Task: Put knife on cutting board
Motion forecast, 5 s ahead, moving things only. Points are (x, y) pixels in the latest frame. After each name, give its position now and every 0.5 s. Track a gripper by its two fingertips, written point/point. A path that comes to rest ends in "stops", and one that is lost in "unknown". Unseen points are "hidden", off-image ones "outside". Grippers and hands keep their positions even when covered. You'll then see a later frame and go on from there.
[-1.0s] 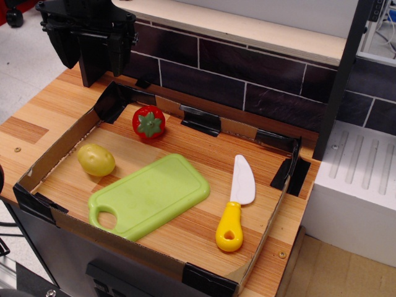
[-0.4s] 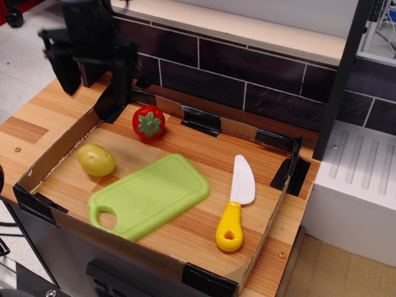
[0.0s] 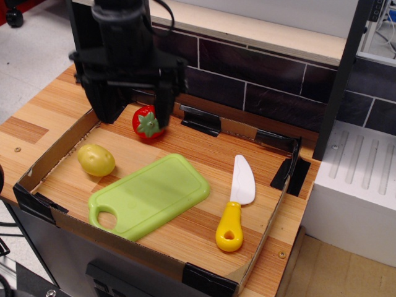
toy knife with yellow handle: (236, 204) (236, 204) (236, 204) (236, 204) (236, 204) (239, 205) (223, 204) (181, 181) (154, 172) (130, 172) (133, 183)
black robot gripper: (108, 122)/(163, 127) (141, 160)/(201, 157) (171, 192)/(230, 192) (186, 215)/(244, 217) (197, 239)/(253, 243) (215, 238)/(255, 242) (194, 236)/(232, 242) (139, 207)/(171, 219) (111, 187)/(130, 203) (90, 185)/(105, 201) (95, 195)/(108, 212)

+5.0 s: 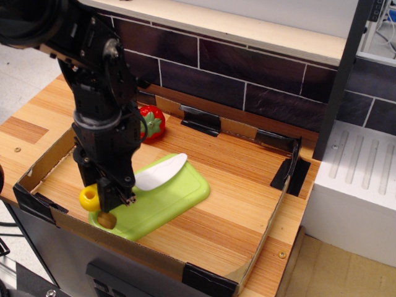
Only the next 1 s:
toy knife with yellow handle: (133, 183) (142, 193) (142, 193)
black robot gripper: (95, 195)/(108, 212) (100, 197)/(120, 216) (90, 156)/(127, 178)

